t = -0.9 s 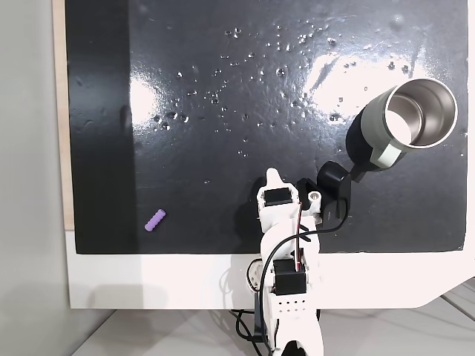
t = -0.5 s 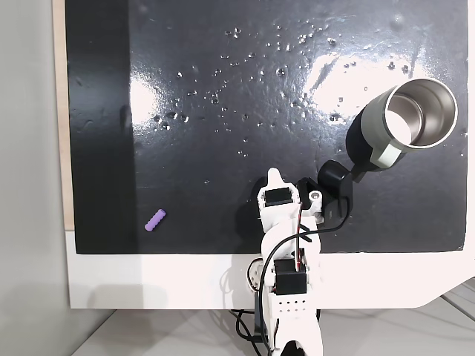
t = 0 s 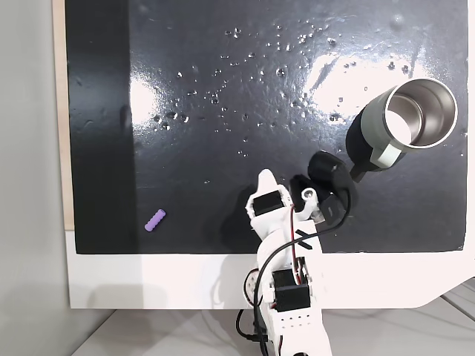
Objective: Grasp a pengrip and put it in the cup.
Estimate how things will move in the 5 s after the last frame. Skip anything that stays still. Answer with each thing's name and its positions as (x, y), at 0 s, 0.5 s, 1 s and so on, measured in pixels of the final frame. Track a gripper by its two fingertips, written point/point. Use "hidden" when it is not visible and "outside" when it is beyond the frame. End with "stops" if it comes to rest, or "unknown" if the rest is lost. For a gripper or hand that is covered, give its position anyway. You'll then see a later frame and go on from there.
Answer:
purple pen grip: (155, 220) (155, 220) hidden hidden hidden hidden hidden hidden hidden hidden (366, 137)
gripper: (273, 171)/(272, 171) (224, 169)/(224, 169) (180, 187)/(178, 182) (176, 207)/(165, 192) (171, 219)/(159, 207) (165, 220)/(152, 209) (158, 220)/(148, 213) (155, 221)/(154, 221) (160, 197)/(159, 197) (241, 160)/(240, 159) (346, 145)/(346, 144)

